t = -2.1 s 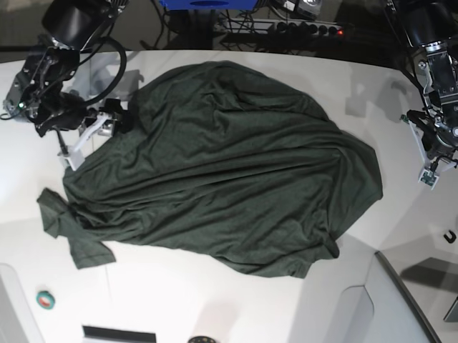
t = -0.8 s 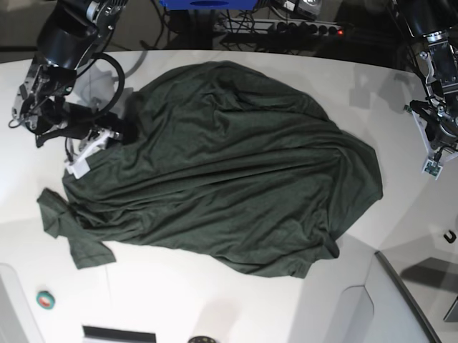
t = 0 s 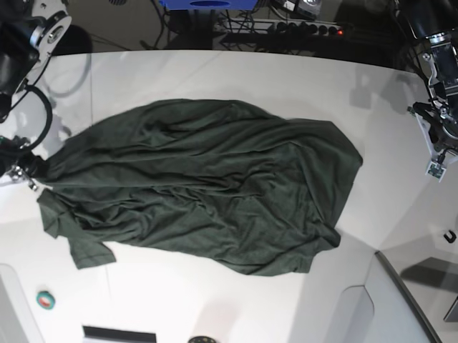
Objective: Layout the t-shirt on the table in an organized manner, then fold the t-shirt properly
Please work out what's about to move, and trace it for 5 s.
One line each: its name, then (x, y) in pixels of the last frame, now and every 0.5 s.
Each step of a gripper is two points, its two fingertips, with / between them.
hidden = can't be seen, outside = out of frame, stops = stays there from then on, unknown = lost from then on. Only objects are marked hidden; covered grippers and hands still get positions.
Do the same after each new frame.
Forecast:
dark green t-shirt: (208, 184) (208, 184) (208, 184) (207, 184) (205, 182) (203, 179) (200, 179) (200, 190) stops
robot's left gripper: (438, 143)/(438, 143) outside (449, 90)/(448, 90) (449, 89)/(449, 89) (450, 89)/(450, 89) (451, 96)/(451, 95) stops
robot's right gripper: (46, 177)/(45, 176) (105, 154)/(85, 159) (208, 109)/(192, 124) (215, 96)/(195, 115) (193, 92)/(192, 93) (180, 83)/(179, 84) (144, 100)/(143, 101) (95, 173)/(93, 174) (147, 157)/(123, 176) (146, 158)/(132, 168) (142, 137)/(141, 137)

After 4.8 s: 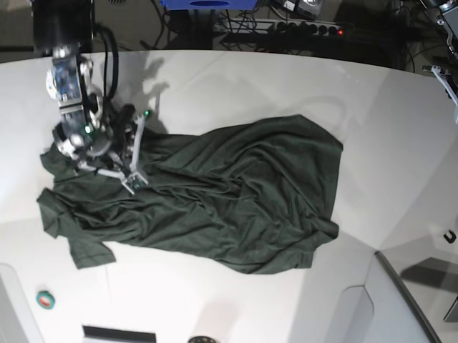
dark green t-shirt: (200, 194) (196, 190) (191, 187) (194, 192) (192, 192) (192, 191) (192, 191) (192, 191) (192, 191) (182, 189) (181, 184)
robot's left gripper: (452, 95)/(452, 95) (454, 96)/(454, 96) (451, 99)/(451, 99) (439, 93)/(439, 93) (375, 132)/(368, 130) (425, 104)/(410, 104) (435, 92)/(421, 92) (435, 94)/(421, 95) (435, 92)/(421, 93) (435, 93)/(421, 93) (435, 103)/(421, 103)
robot's right gripper: (142, 155)/(142, 155) (101, 99)/(100, 100) (18, 180)/(17, 180) (88, 171)/(60, 181) (117, 186)/(115, 187) (128, 172)/(108, 181) (148, 171)/(132, 178) (128, 172)/(108, 178) (129, 175)/(124, 176) (109, 149)/(108, 149) (131, 97)/(117, 102)

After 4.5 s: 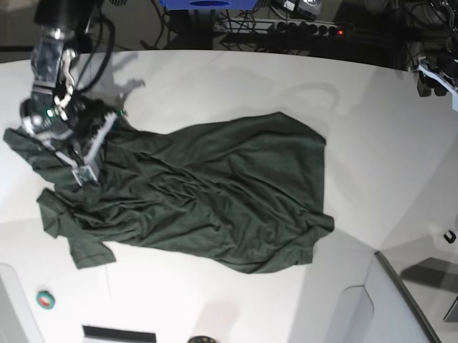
dark green t-shirt: (182, 189) (181, 184) (179, 179) (179, 177) (179, 176) (179, 176) (178, 178) (178, 179) (178, 179) (179, 178) (181, 174)
robot's left gripper: (435, 93)/(421, 93) (435, 103)/(421, 103) (399, 99)/(384, 97) (432, 84)/(418, 85) stops
robot's right gripper: (109, 149)/(108, 149) (131, 97)/(117, 102) (193, 80)/(174, 105) (264, 99)/(255, 118) (260, 102)/(253, 118) (258, 107)/(258, 108) (244, 170)/(242, 172) (263, 113)/(251, 136) (275, 113)/(261, 133) (300, 120)/(299, 122) (354, 124)/(335, 149)

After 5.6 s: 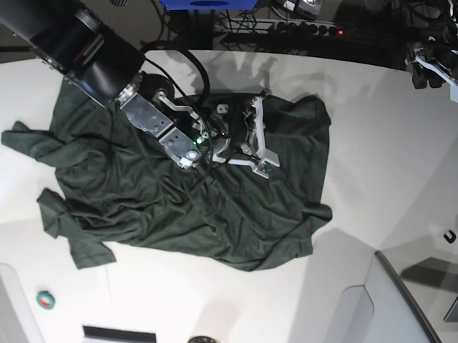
dark green t-shirt: (183, 171) (183, 169) (188, 157) (188, 157) (188, 157) (188, 157) (188, 157) (188, 157) (188, 157) (190, 158) (203, 157)
robot's left gripper: (430, 85)/(417, 86) (415, 87)/(400, 87) (403, 92)/(389, 90) (363, 94)/(335, 75) (331, 84)/(312, 54) (358, 79)/(333, 69) (344, 78)/(321, 75) (336, 83)/(314, 84) (326, 92)/(305, 94) (327, 92)/(326, 93) (358, 93)/(357, 93)
robot's right gripper: (271, 123)/(270, 124) (261, 101)/(261, 101) (277, 84)/(277, 84) (250, 126)/(248, 129) (232, 131)/(229, 133) (230, 126)/(228, 128) (225, 126)/(223, 128) (222, 123)/(219, 125) (130, 159)/(126, 159) (57, 154)/(37, 145) (45, 160)/(34, 152)

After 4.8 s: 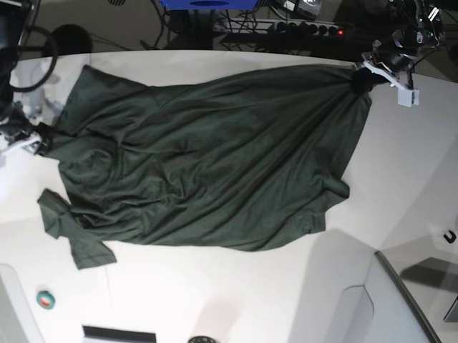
robot's left gripper: (356, 90)/(355, 90) (357, 92)/(356, 92) (357, 92)/(356, 92) (358, 93)/(357, 93) (358, 93)/(357, 93) (357, 92)/(357, 92) (358, 87)/(357, 87) (359, 88)/(358, 88) (360, 87)/(359, 87) (366, 90)/(365, 90) (366, 91)/(365, 91)
robot's right gripper: (48, 156)/(30, 145) (38, 150)/(37, 149) outside outside outside (51, 174)/(47, 174) (87, 184)/(87, 184) (120, 233)/(119, 233) (81, 249)/(71, 248) (66, 151)/(39, 148) (77, 146)/(51, 143)

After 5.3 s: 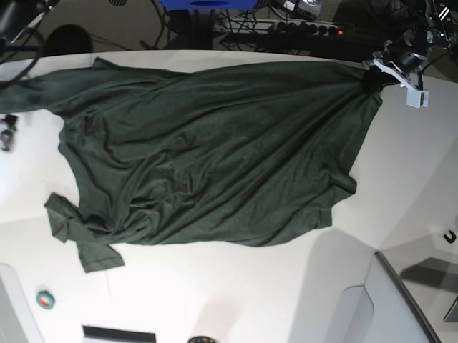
dark green t-shirt: (204, 151) (204, 149) (205, 149) (205, 149) (206, 149) (209, 150) (210, 151) (210, 151) (210, 151) (215, 151) (217, 152)
robot's left gripper: (367, 90)/(366, 90) (366, 89)/(365, 89) (366, 84)/(365, 84) (367, 86)/(366, 86) (368, 87)/(367, 87) (368, 87)/(367, 87) (369, 92)/(368, 92) (369, 91)/(368, 91) (370, 91)/(369, 91) (377, 96)/(377, 96) (378, 96)/(377, 96)
robot's right gripper: (11, 153)/outside (7, 126)/outside outside outside (31, 150)/(28, 151) (173, 201)/(171, 203) (231, 207)/(194, 249) (71, 148)/(43, 150) (77, 143)/(55, 134) (122, 127)/(100, 125) (134, 116)/(124, 116)

